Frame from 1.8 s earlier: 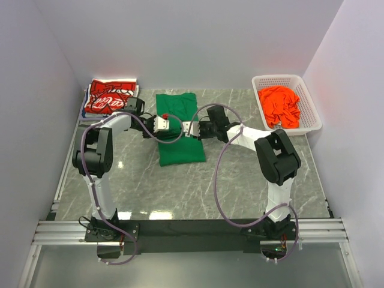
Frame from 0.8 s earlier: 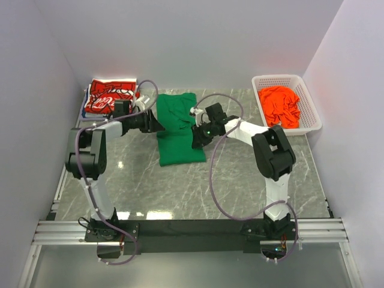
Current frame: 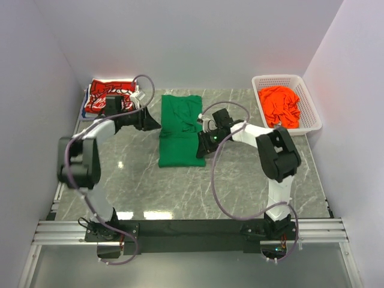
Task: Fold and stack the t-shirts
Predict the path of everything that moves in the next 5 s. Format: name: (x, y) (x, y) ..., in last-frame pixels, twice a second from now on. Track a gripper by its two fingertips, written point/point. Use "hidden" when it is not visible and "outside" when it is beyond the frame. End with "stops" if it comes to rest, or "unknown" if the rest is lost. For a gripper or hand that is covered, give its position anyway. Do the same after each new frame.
green t-shirt: (181, 131) (181, 131) (181, 131) (181, 138) (181, 151) (182, 166) (181, 164) (180, 177) (180, 185) stops
robot's left gripper: (157, 125)/(161, 127) (156, 163)/(157, 174) (163, 162)/(163, 171) (163, 165)/(163, 165) (160, 183)/(160, 183) (157, 174)/(157, 174) (161, 149)/(161, 149) (161, 165)/(161, 165) (154, 152)/(158, 161) (177, 160)/(176, 171) (180, 169)/(178, 177)
robot's right gripper: (196, 157)/(198, 156) (205, 169)/(206, 164) (202, 168)/(203, 163) (202, 166)/(202, 166) (206, 180)/(206, 180) (208, 177)/(208, 177) (201, 155)/(201, 155) (202, 166)/(202, 166) (202, 160)/(204, 156) (183, 153)/(186, 151) (179, 161)/(181, 160)

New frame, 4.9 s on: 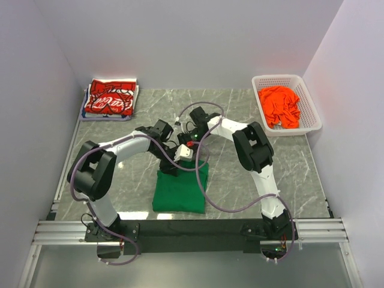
green t-shirt: (180, 185) (181, 185) (183, 181) (183, 178) (183, 172) (184, 169) (184, 169) (181, 156) stops
robot's left gripper: (180, 168)/(178, 176) (180, 174)/(180, 174) (183, 159)/(183, 159) (184, 155)/(184, 155) (185, 155)/(185, 155) (171, 128)/(174, 133) (176, 149)/(178, 149) (166, 142)/(169, 141) (173, 145)/(175, 145) (169, 159)/(170, 158) (172, 157)/(174, 157)
robot's right gripper: (179, 161)/(181, 160) (179, 161)/(181, 160) (179, 162)/(180, 162) (180, 160)/(181, 160) (191, 131)/(197, 130) (213, 123)/(216, 122) (197, 154)/(198, 154) (197, 140)/(199, 140) (187, 147)/(189, 147) (191, 162)/(193, 163) (182, 159)/(184, 158)

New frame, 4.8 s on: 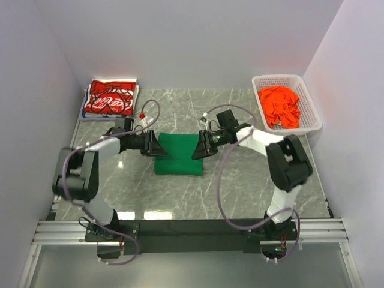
robot's left gripper: (166, 155)/(168, 155) (171, 172)/(172, 171) (162, 168)/(164, 166) (166, 136)/(168, 135) (157, 130)/(160, 129) (98, 91)/(120, 98) (89, 120)/(105, 115) (99, 135)/(114, 130) (101, 138)/(115, 133) (114, 152)/(125, 146) (115, 149)/(126, 143)
robot's right gripper: (191, 158)/(193, 159) (183, 178)/(185, 178) (191, 174)/(194, 175) (186, 133)/(188, 134) (195, 128)/(198, 130) (169, 137)/(175, 132) (161, 174)/(165, 166) (158, 173)/(161, 166) (156, 172)/(158, 165) (157, 167)/(157, 167) (155, 168)/(158, 161)

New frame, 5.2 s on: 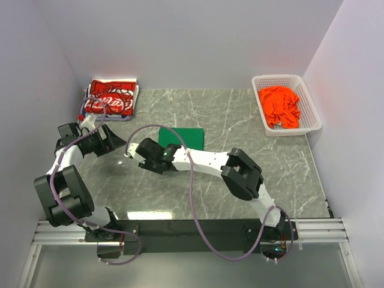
green t-shirt: (181, 148) (181, 148) (181, 148) (181, 147) (180, 146) (179, 145) (174, 135) (162, 117) (147, 102) (139, 95) (134, 91)
robot's left gripper: (115, 148)/(126, 142) (119, 152)/(128, 145) (136, 155)/(143, 146) (152, 154)/(157, 142) (162, 148)/(168, 136) (167, 142)/(171, 133) (169, 134)/(169, 133) (153, 107)/(155, 106) (137, 88)/(139, 88) (134, 83)/(135, 83) (132, 78)/(134, 78)
robot's right gripper: (157, 168)/(160, 161) (161, 169)/(162, 166) (163, 162)/(163, 162) (163, 157)/(163, 157) (162, 154)/(162, 154) (160, 146)/(160, 146) (160, 146)/(164, 143) (177, 134)/(191, 125) (181, 140)/(195, 130) stops

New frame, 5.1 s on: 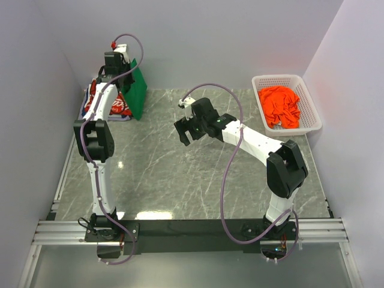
green t-shirt: (133, 90) (131, 79) (122, 80) (117, 85) (129, 83) (129, 85) (124, 88) (119, 92) (116, 94) (114, 94) (111, 95)
robot's left gripper: (132, 78)/(134, 78) (129, 67)/(131, 67) (120, 67)/(122, 67) (111, 77)/(112, 77) (131, 71)/(133, 71) (127, 72)/(129, 71) (118, 75)/(119, 74) (109, 81)/(110, 80) (102, 86)/(105, 86) (100, 88)/(102, 88) (86, 90)/(97, 89)

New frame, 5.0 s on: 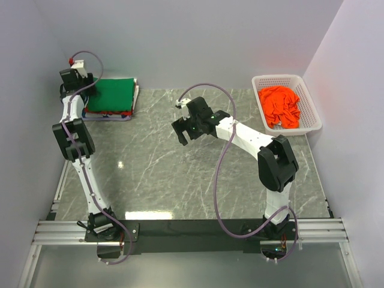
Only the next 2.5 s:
robot's left gripper: (85, 89)/(96, 88) (77, 82)/(80, 81) (92, 97)/(93, 97) (84, 107)/(88, 106) (61, 89)/(82, 87) (114, 134)/(133, 138)
robot's right gripper: (180, 141)/(195, 131) (180, 141)/(195, 131) (181, 141)/(195, 131) (184, 142)/(198, 132) (214, 123)/(232, 117) (228, 138)/(246, 134)

